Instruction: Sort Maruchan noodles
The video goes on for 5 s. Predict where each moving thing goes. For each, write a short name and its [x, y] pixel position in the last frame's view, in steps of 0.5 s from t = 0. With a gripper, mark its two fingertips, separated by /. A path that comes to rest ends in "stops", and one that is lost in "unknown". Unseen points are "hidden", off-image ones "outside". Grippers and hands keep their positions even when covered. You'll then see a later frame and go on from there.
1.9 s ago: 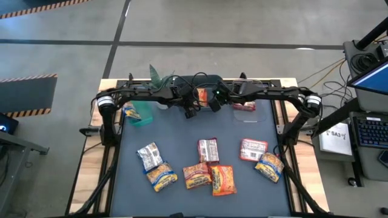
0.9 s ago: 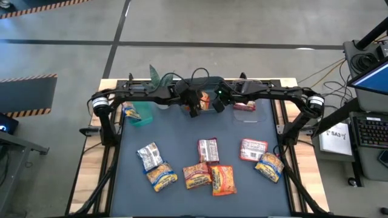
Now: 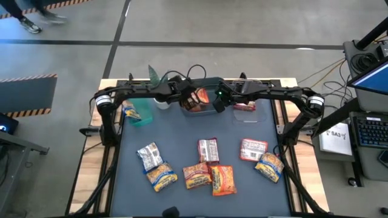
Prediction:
robot's left gripper: [187, 92]/[187, 92] [191, 92]/[191, 92] [191, 107]/[191, 107] [185, 139]/[185, 139] [179, 151]/[179, 151] [179, 149]/[179, 149] [177, 141]/[177, 141] [176, 140]/[176, 140] [177, 136]/[177, 136] [179, 129]/[179, 129] [179, 130]/[179, 130]
robot's right gripper: [225, 99]/[226, 99] [223, 96]/[224, 96] [219, 103]/[220, 102] [208, 136]/[209, 135] [211, 143]/[211, 142] [211, 147]/[211, 147] [241, 150]/[243, 150] [241, 148]/[248, 145] [241, 147]/[247, 145] [239, 146]/[241, 145] [232, 143]/[233, 143]

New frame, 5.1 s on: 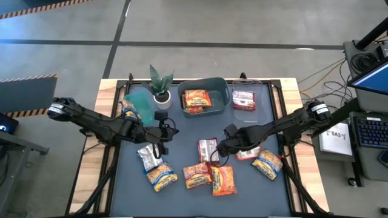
robot's right gripper: [228, 142]/[228, 142] [217, 142]/[217, 142] [238, 146]/[238, 146] [229, 150]/[235, 147] [224, 154]/[229, 151] [233, 151]/[238, 146] [224, 151]/[229, 147] [227, 150]/[232, 146] [232, 145]/[237, 142] [234, 145]/[238, 142] [231, 144]/[231, 144]

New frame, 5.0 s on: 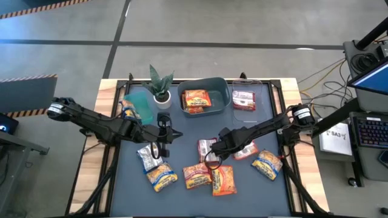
red and white noodle packet: [244, 148] [238, 146] [233, 145] stops
robot's left gripper: [183, 134]/[183, 134] [185, 133]/[185, 133] [191, 135]/[191, 135] [205, 141]/[205, 141] [219, 145]/[219, 145] [227, 149]/[227, 149] [223, 148]/[223, 148] stops
robot's right gripper: [231, 144]/[231, 144] [223, 142]/[223, 142] [235, 142]/[235, 142] [241, 143]/[242, 143] [242, 145]/[247, 140] [243, 146]/[250, 141] [241, 146]/[248, 141] [236, 147]/[241, 143] [235, 146]/[239, 143] stops

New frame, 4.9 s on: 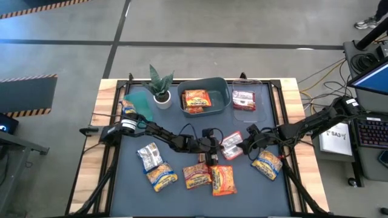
red and white noodle packet: [232, 145] [230, 147] [225, 139] [219, 130] [219, 128] [221, 128] [222, 128] [224, 129] stops
robot's left gripper: [222, 147]/[222, 147] [221, 146]/[221, 146] [218, 137]/[218, 137] [195, 125]/[195, 125] [178, 120]/[178, 120] [181, 125]/[181, 125] [197, 132]/[197, 132] [197, 132]/[197, 132] [197, 133]/[197, 133] [207, 142]/[207, 143] [211, 137]/[212, 143]
robot's right gripper: [236, 146]/[238, 144] [236, 147]/[237, 146] [230, 144]/[231, 143] [225, 134]/[226, 133] [218, 116]/[219, 115] [226, 120]/[226, 120] [221, 133]/[221, 133] [219, 140]/[219, 140] [224, 146]/[224, 146] [228, 147]/[228, 147] [236, 145]/[237, 144]

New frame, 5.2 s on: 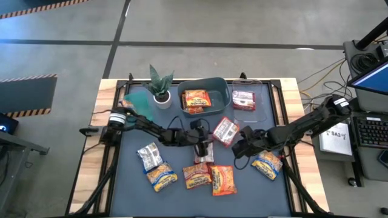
robot's left gripper: [212, 134]/[214, 140] [212, 133]/[214, 138] [213, 134]/[214, 137] [217, 139]/[217, 139] [221, 147]/[221, 147] [222, 140]/[222, 140] [226, 138]/[226, 139] [224, 139]/[224, 139] [222, 139]/[222, 139] stops
robot's right gripper: [234, 145]/[237, 143] [233, 146]/[237, 142] [232, 145]/[236, 142] [229, 146]/[233, 142] [228, 153]/[229, 148] [238, 154]/[240, 152] [241, 145]/[247, 142] [239, 143]/[247, 140] [235, 141]/[243, 138] [231, 140]/[239, 137] [229, 139]/[237, 136]

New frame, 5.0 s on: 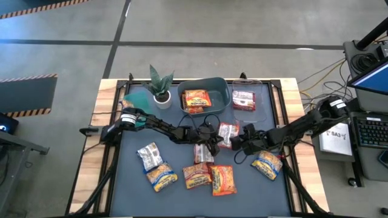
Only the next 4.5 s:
red and white noodle packet: [227, 135] [227, 135] [227, 135] [226, 135] [223, 136] [218, 139] [217, 138] [216, 138] [214, 137] [211, 134]
robot's left gripper: [220, 139]/[220, 139] [220, 139]/[220, 139] [221, 139]/[221, 139] [221, 138]/[221, 139] [218, 135]/[218, 140] [194, 122]/[196, 127] [186, 125]/[188, 129] [188, 124]/[190, 128] [188, 124]/[190, 128] [184, 119]/[185, 124]
robot's right gripper: [229, 139]/[237, 136] [227, 139]/[234, 137] [228, 140]/[232, 138] [225, 141]/[229, 138] [223, 141]/[227, 138] [218, 139]/[222, 135] [215, 141]/[219, 137] [213, 140]/[217, 136] [213, 139]/[216, 137] [213, 136]/[216, 134]

